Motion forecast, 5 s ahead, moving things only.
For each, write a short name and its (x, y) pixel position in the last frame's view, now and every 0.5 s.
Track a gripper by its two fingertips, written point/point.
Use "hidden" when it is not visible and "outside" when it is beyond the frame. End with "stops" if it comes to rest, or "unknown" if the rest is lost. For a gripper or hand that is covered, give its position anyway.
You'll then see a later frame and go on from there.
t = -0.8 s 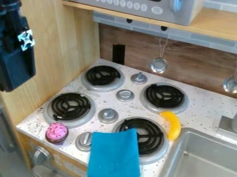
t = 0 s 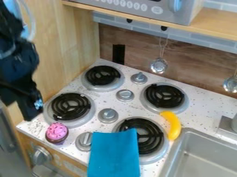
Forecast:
pink frosted toy cupcake: (57, 134) (57, 134) (57, 134) (57, 134) (57, 134) (55, 134) (54, 136) (87, 113) (116, 99) (121, 103) (125, 104)
black robot gripper: (7, 105)/(29, 119) (22, 111)/(43, 124) (37, 118)/(57, 129) (47, 125)/(67, 134) (45, 128)/(64, 140) (43, 130)/(60, 142) (43, 131)/(60, 143) (77, 110)/(93, 121) (106, 95)/(122, 105) (112, 98)/(128, 109) (115, 100)/(131, 110)

